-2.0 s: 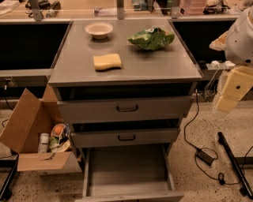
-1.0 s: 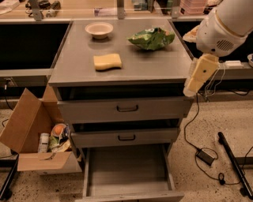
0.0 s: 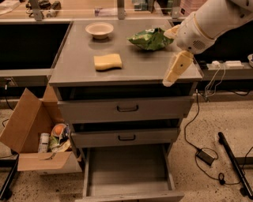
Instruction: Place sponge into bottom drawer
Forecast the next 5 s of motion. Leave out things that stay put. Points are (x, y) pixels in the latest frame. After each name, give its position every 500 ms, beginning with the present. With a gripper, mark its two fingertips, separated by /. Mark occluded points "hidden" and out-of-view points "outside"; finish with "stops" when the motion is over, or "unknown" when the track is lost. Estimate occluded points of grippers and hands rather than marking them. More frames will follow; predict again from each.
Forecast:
yellow sponge: (107, 62) (107, 62) (107, 62) (107, 62) (107, 62) (107, 62) (107, 62) (107, 62) (106, 62) (108, 58) (114, 49)
robot gripper: (166, 84)/(165, 34) (154, 79)/(153, 34) (145, 74)/(145, 37) (137, 71)/(140, 40) (128, 70)/(132, 40) (122, 69)/(126, 40) (119, 70)/(122, 42) (117, 72)/(119, 47) (115, 69)/(115, 52) (116, 64)/(116, 51) (124, 55)/(123, 41)

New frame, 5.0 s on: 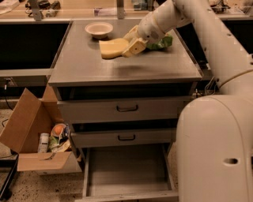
yellow sponge: (114, 49) (111, 53) (109, 58) (107, 74) (104, 90) (105, 96) (110, 114) (119, 129) (125, 139) (130, 149) (134, 158)
robot gripper: (124, 55)/(123, 41) (122, 60)/(120, 45) (120, 64)/(117, 49) (118, 80)/(115, 64) (117, 95)/(113, 79) (118, 101)/(114, 85) (123, 118)/(118, 104) (131, 134)/(126, 119) (136, 144)/(131, 130) (140, 154)/(137, 141) (143, 163)/(140, 151)

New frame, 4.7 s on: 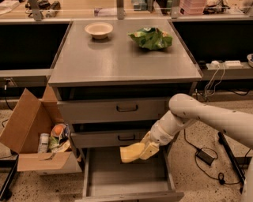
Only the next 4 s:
yellow sponge: (132, 153) (134, 161) (136, 168) (135, 170) (133, 172) (131, 176) (130, 179) (130, 180) (129, 182)
robot gripper: (142, 158)/(139, 145) (143, 166)/(141, 154) (144, 174)/(143, 162) (143, 175)/(141, 163) (141, 177)/(139, 166) (138, 182)/(137, 171) (137, 184)/(137, 173) (137, 185)/(137, 173) (138, 187)/(138, 169)

